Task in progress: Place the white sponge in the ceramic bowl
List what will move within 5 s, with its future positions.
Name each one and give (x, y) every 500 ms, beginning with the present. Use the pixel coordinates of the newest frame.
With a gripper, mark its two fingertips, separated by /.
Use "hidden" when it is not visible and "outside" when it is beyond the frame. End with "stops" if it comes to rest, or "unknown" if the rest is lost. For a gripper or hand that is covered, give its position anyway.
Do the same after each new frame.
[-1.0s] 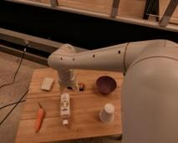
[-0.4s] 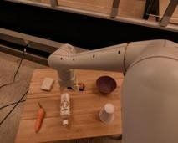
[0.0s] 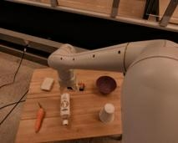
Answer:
robot's right gripper: (62, 94)/(79, 92) (62, 94)/(79, 92) (62, 94)/(79, 92) (62, 94)/(79, 92) (56, 90)/(73, 86) (45, 86)/(60, 83) (39, 85)/(54, 82) (40, 84)/(54, 82) (40, 86)/(54, 83) (41, 87)/(54, 84) (46, 84)/(49, 83)

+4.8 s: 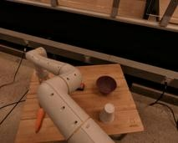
white sponge: hidden hidden hidden (68, 76) (80, 78) (92, 79) (97, 81) (101, 83) hidden hidden hidden
robot's right gripper: (44, 86)/(51, 84) (50, 81)/(51, 81) (59, 75)/(60, 75) (71, 76)/(72, 75) (85, 78)/(86, 78) (94, 78)/(95, 78) (99, 80)/(100, 80) (103, 83)/(104, 83) (101, 85)/(111, 86) (98, 86)/(114, 85) (98, 86)/(113, 85)

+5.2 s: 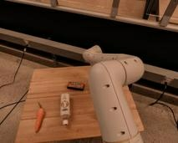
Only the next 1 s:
robot's right gripper: (97, 85)/(113, 84) (94, 80)/(110, 79) (81, 73)/(99, 72)

